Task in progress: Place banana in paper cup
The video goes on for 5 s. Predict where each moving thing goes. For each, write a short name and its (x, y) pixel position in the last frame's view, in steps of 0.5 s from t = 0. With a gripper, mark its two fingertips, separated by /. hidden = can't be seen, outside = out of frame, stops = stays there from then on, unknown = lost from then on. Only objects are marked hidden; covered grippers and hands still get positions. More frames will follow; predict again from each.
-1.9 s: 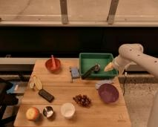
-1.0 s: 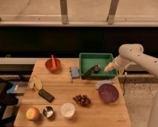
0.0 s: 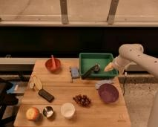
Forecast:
robot's right gripper: (106, 70)/(121, 74) (104, 67)/(119, 70) (90, 61)/(104, 62) (71, 65)/(84, 61) (65, 67)/(79, 62) (64, 67)/(78, 62) (51, 68)/(64, 61) (38, 74)/(50, 66) (35, 78)/(46, 69) (35, 78)/(46, 69) (32, 82)/(43, 73)

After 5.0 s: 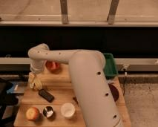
half-peeled banana: (36, 83) (36, 83) (35, 84) (34, 86) (35, 85) (38, 82) (45, 79) (52, 81) (58, 81) (57, 84) (57, 89)
robot's right gripper: (32, 82)/(43, 73) (30, 85)/(41, 76) (29, 89)/(37, 82) (33, 87)/(36, 85) (35, 85)/(36, 85) (39, 78)/(39, 77) (47, 75)/(48, 74) (55, 77)/(55, 76) (61, 78)/(61, 78) (60, 81)/(60, 80) (58, 87)/(59, 86)

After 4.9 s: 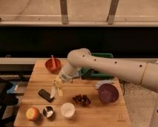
half-peeled banana: (57, 88) (59, 95) (60, 102) (62, 105) (62, 106) (65, 110) (66, 114) (67, 116) (67, 116) stops
robot's right gripper: (59, 85)/(59, 84) (59, 92)/(59, 92) (62, 99)/(63, 98) (63, 100)/(64, 99) (63, 100)/(64, 99) (66, 106)/(66, 105) (67, 110)/(68, 109) (66, 114)/(71, 108) (63, 117)/(75, 104) (62, 117)/(75, 103) (64, 112)/(77, 99)

